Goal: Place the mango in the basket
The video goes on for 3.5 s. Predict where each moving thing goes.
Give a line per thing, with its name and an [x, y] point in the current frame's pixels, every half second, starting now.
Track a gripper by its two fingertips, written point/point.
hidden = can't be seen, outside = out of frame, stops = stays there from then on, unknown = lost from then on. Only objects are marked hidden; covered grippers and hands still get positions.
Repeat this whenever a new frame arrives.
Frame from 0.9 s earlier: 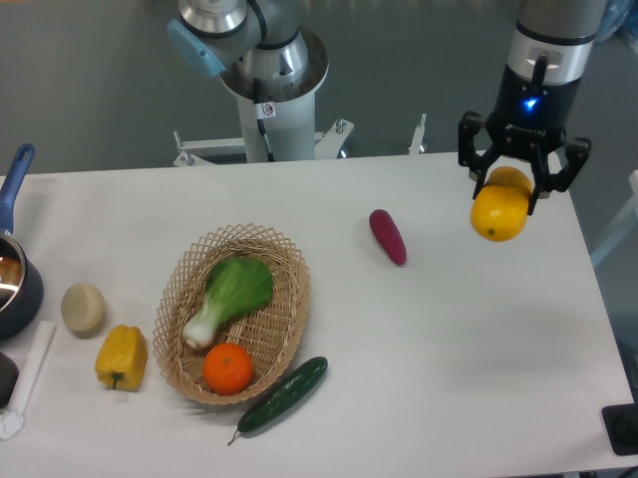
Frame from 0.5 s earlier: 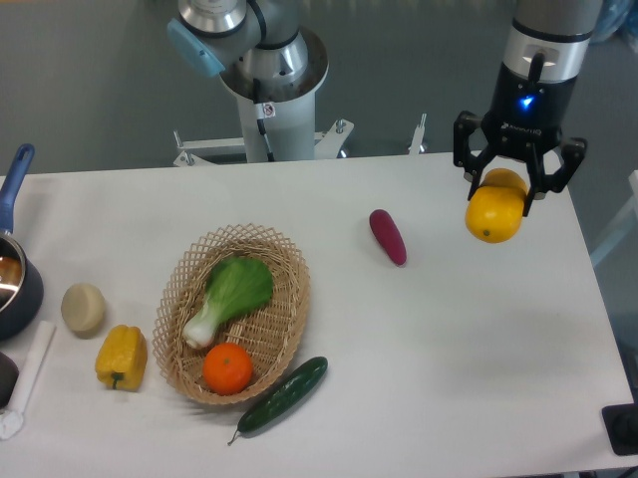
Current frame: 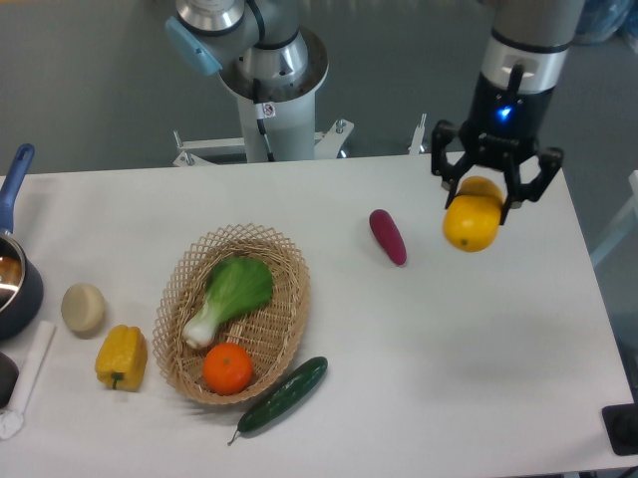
yellow mango: [474, 213] [388, 264] [295, 293] [233, 301] [235, 313] [244, 318] [255, 317] [266, 315]
gripper: [486, 213]/[475, 210] [418, 260]/[407, 257] [299, 305]/[287, 302] [249, 300]/[236, 295] [259, 312]/[244, 306] [275, 324]/[235, 309] [293, 322]/[241, 304] [344, 323]/[280, 309]

